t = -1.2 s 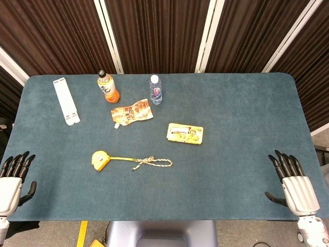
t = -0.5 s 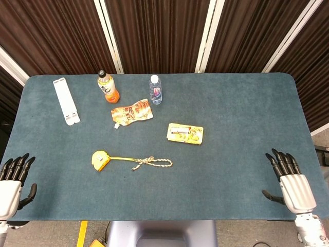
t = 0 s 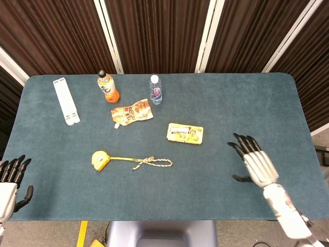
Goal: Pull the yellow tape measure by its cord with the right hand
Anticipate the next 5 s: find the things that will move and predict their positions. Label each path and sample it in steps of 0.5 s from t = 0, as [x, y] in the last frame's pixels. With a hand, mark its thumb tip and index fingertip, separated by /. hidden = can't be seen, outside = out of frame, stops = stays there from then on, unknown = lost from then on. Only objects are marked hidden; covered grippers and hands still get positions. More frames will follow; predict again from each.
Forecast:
yellow tape measure: [101, 161] [101, 161] [101, 161] [101, 161] [101, 161] [101, 161] [101, 161] [104, 161] [125, 160] [162, 159] [190, 158]
knotted braided cord: [152, 163] [152, 163] [152, 163] [152, 163] [152, 163] [152, 163] [152, 163] [156, 162] [178, 157] [217, 150] [246, 149]
left robot hand: [31, 186]/[30, 159] [30, 184]/[29, 157] [30, 185]/[29, 158] [28, 184]/[27, 157] [26, 184]/[24, 156] [25, 184]/[23, 157] [25, 185]/[23, 157] [26, 185]/[24, 158] [27, 186]/[25, 158] [29, 186]/[28, 159] [32, 186]/[31, 159]
right robot hand: [233, 176]/[228, 143] [193, 170]/[188, 149] [181, 162]/[179, 149] [171, 164]/[169, 153] [167, 163]/[165, 156] [166, 164]/[166, 158] [167, 164]/[167, 161] [174, 162]/[174, 159] [197, 155]/[198, 153] [235, 148]/[236, 145] [264, 146]/[266, 143]

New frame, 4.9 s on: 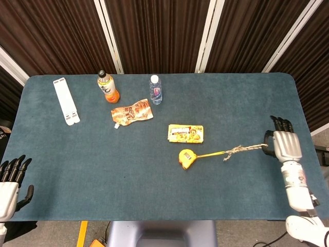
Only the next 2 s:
yellow tape measure: [187, 158] [201, 158] stops
knotted braided cord: [244, 150] [253, 148] [230, 155] [221, 162] [221, 162]
right robot hand: [263, 147]/[265, 144] [268, 144]/[270, 140] [231, 153]/[231, 137] [247, 168]/[249, 133] [269, 179]/[277, 142]

